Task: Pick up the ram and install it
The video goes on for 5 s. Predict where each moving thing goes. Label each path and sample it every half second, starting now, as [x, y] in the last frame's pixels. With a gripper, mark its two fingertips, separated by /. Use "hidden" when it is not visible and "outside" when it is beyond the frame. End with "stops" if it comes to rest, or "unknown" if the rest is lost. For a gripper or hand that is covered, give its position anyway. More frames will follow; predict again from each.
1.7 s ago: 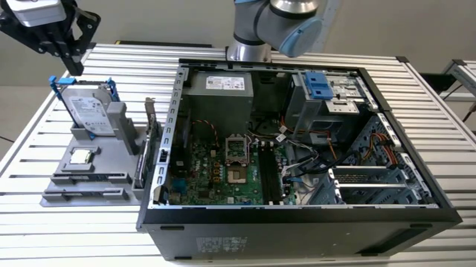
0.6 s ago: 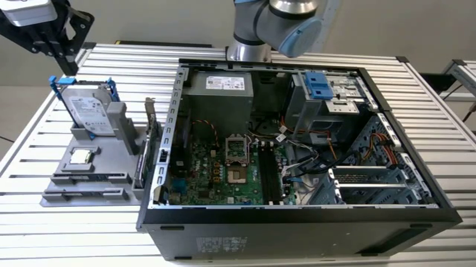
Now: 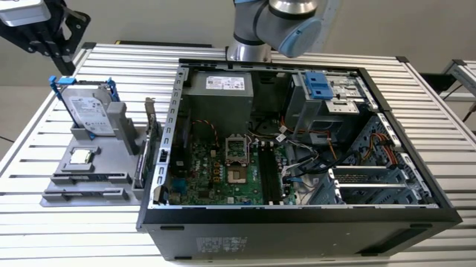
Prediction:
gripper: [71, 71]/[71, 71] [70, 71]/[70, 71] [70, 72]/[70, 72] [69, 73]/[69, 73] [68, 75]/[68, 75] [66, 78]/[66, 78] [65, 80]/[65, 80] [63, 82]/[63, 82] [61, 85]/[61, 85] [60, 87]/[60, 87] [58, 90]/[58, 90]

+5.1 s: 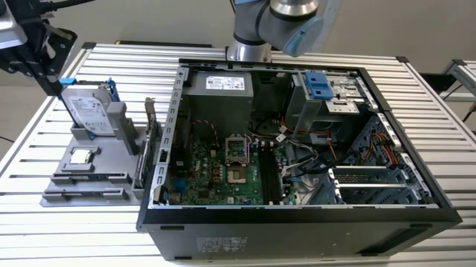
gripper: [57, 91]/[57, 91] [55, 94]/[55, 94] [53, 97]/[53, 97] [51, 100]/[51, 100] [49, 103]/[49, 103] [47, 107]/[47, 107] [45, 110]/[45, 110] [43, 113]/[43, 113] [40, 117]/[40, 117] [38, 120]/[38, 120] [38, 120]/[38, 120]

